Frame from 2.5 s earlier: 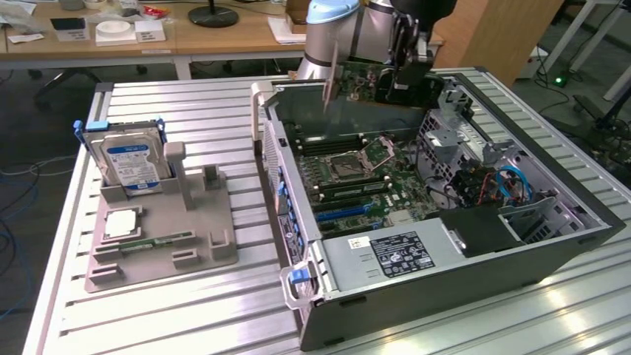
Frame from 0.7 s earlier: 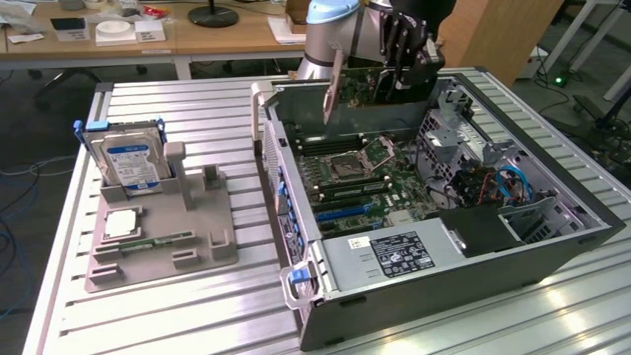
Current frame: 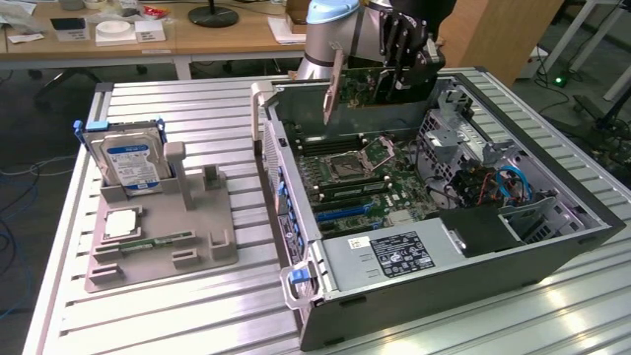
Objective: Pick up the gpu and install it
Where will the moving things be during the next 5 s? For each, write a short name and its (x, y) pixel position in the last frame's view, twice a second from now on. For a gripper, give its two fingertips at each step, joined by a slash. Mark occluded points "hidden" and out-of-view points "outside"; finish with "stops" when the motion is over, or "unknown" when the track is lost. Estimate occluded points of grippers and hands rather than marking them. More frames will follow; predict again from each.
graphics card: (380, 87) (380, 87) (380, 88) (380, 90) (379, 94) (378, 97) (377, 100) (375, 102) (374, 105) (373, 107) (373, 110)
gripper: (387, 92)/(392, 99) (387, 92)/(392, 99) (387, 92)/(392, 100) (388, 95)/(393, 102) (386, 98)/(391, 106) (385, 103)/(390, 111) (384, 103)/(389, 111) (383, 105)/(388, 112) (381, 108)/(385, 116) (380, 110)/(384, 118) (379, 114)/(384, 122)

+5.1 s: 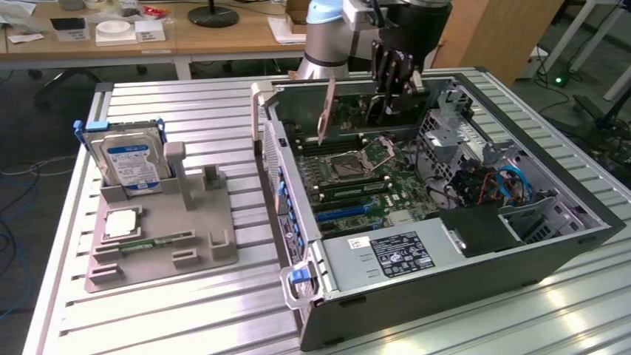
graphics card: (373, 110) (373, 113) (372, 118) (372, 122) (371, 125) (370, 128) (369, 132) (368, 136) (366, 140) stops
gripper: (379, 115)/(383, 123) (379, 117)/(384, 125) (378, 120)/(383, 128) (378, 124)/(383, 132) (379, 126)/(383, 135) (378, 130)/(382, 138) (377, 134)/(381, 142) (375, 139)/(380, 147) (374, 143)/(378, 151) stops

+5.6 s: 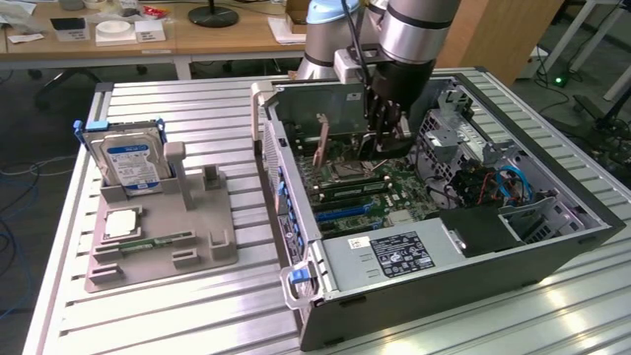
graphics card: (364, 147) (363, 149) (362, 151) (361, 153) (360, 156) (360, 158) (360, 160) (359, 162) (359, 164) (359, 166) (357, 169)
gripper: (371, 149)/(375, 157) (370, 151)/(374, 160) (371, 154)/(375, 162) (369, 156)/(373, 164) (369, 157)/(372, 165) (370, 158)/(374, 166) (368, 161)/(372, 170) (366, 163)/(370, 172) (367, 166)/(371, 174) (367, 169)/(371, 177) (364, 172)/(368, 181)

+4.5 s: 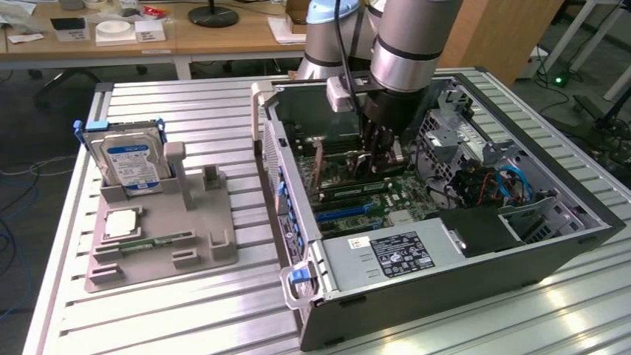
graphics card: (359, 166) (357, 169) (356, 172) (356, 173) (355, 174) (354, 177) (352, 179) (351, 181) (349, 183) stops
gripper: (367, 169)/(371, 177) (364, 172)/(368, 181) (365, 175)/(368, 183) (365, 176)/(369, 185) (365, 177)/(369, 185) (364, 178)/(367, 187) (363, 181)/(367, 190) (359, 184)/(362, 192) (359, 186)/(363, 195) stops

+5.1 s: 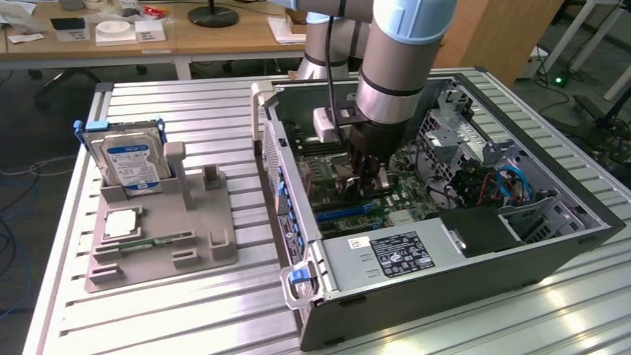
graphics card: (347, 187) (346, 189) (346, 190) (345, 191) (343, 191) (342, 192) (341, 193) stops

